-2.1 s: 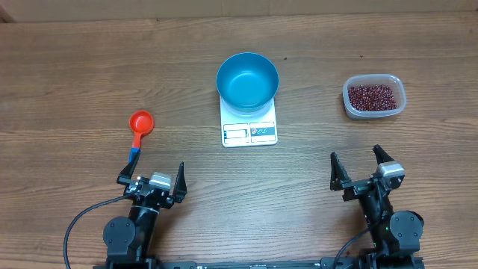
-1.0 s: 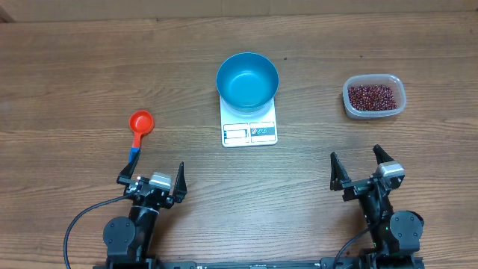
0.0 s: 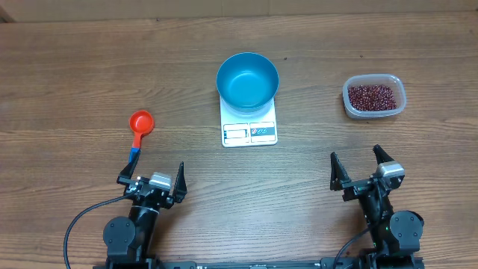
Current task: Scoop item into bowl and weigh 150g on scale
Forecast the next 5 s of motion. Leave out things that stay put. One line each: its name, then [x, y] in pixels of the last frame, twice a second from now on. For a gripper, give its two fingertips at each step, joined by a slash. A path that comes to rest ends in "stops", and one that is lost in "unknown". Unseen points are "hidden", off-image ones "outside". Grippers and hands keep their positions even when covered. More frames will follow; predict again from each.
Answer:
red measuring scoop with blue handle: [139, 133] [139, 133] [139, 133] [139, 133] [139, 133] [139, 133] [139, 133] [139, 133] [139, 133] [142, 130] [141, 117]
robot's left gripper: [141, 152]/[181, 164] [141, 152]/[181, 164] [141, 152]/[181, 164] [141, 152]/[181, 164] [140, 151]/[180, 162] [130, 135]/[174, 145] [138, 81]/[179, 89] [124, 93]/[152, 93] [120, 114]/[142, 111] [134, 120]/[141, 120] [134, 113]/[134, 113]

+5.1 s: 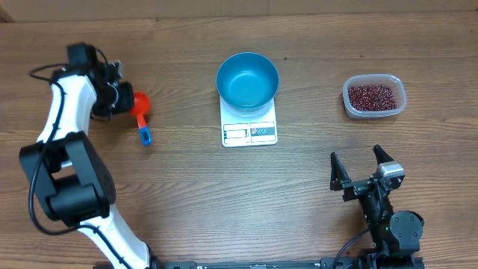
red measuring scoop with blue handle: [140, 114] [171, 112] [202, 111] [232, 109] [243, 102] [240, 110] [235, 119] stops
robot's left gripper: [130, 103]/[131, 103] [139, 90]/[139, 89] [195, 112]/[195, 111] [210, 112]/[210, 112] [224, 103]/[224, 103] [220, 114]/[220, 114] [212, 126]/[212, 126] [215, 128]/[215, 128] stops
robot's right gripper: [334, 154]/[373, 146] [334, 154]/[373, 146] [332, 155]/[371, 146] [310, 175]/[334, 153] [302, 143]/[316, 124] [287, 113]/[292, 112] [253, 123]/[260, 126] [249, 123]/[252, 127] [250, 120]/[252, 123] stops

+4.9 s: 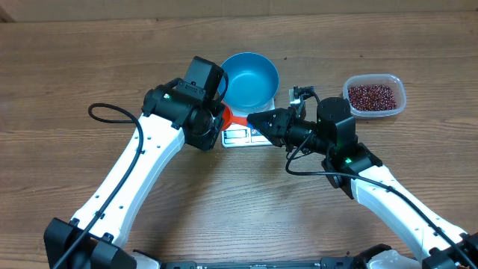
red measuring scoop with blue handle: [235, 120] [236, 120] [236, 122] [247, 127] [258, 132] [289, 126] [316, 118] [327, 117] [328, 117] [338, 113] [355, 105]
robot's left gripper: [214, 130]/[215, 129] [211, 137]/[217, 121] [206, 129]/[214, 116] [201, 106]/[220, 95] [194, 93]/[220, 86] [193, 91]/[222, 87] [198, 103]/[221, 102] [243, 126]/[243, 126] [251, 128]/[251, 128] stops
robot's right gripper: [250, 120]/[250, 121] [251, 120]/[251, 120] [251, 122]/[251, 122] [252, 126]/[252, 126] [277, 133]/[277, 133] [301, 125]/[301, 125] [327, 117]/[327, 118] [335, 116]/[335, 116] [335, 117]/[335, 117] [335, 118]/[335, 118] [361, 108]/[361, 108]

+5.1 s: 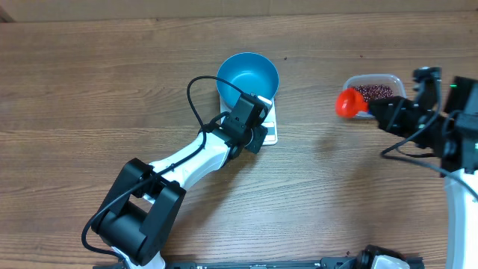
robot's right gripper: [371, 105]/[371, 105] [383, 100]/[383, 100] [382, 100]/[382, 100] [382, 100]/[382, 100] [382, 100]/[382, 100] [382, 101]/[382, 101] [382, 101]/[382, 101] [382, 101]/[382, 101] [379, 105]/[379, 105] stops

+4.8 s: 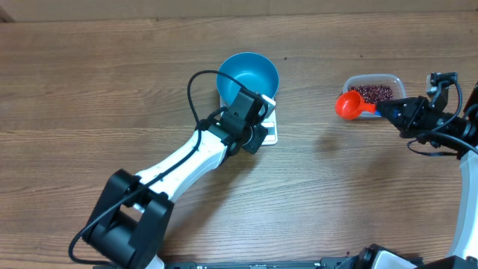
robot's left gripper: [254, 129]/[254, 129] [253, 130]/[254, 130] [253, 129]/[253, 129] [253, 129]/[253, 129] [254, 129]/[254, 129] [254, 128]/[254, 129] [253, 130]/[253, 130] [253, 131]/[253, 131] [253, 134]/[253, 134] [252, 113]/[252, 113] [218, 116]/[218, 116]

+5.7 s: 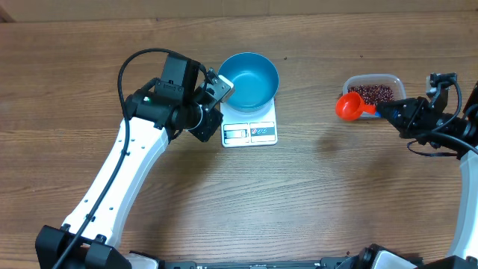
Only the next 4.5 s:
robot's left gripper: [209, 114]/[221, 124] [201, 108]/[230, 131] [202, 112]/[230, 135] [198, 113]/[229, 137] [198, 129]/[228, 149] [192, 124]/[224, 148] [192, 119]/[225, 142] stops

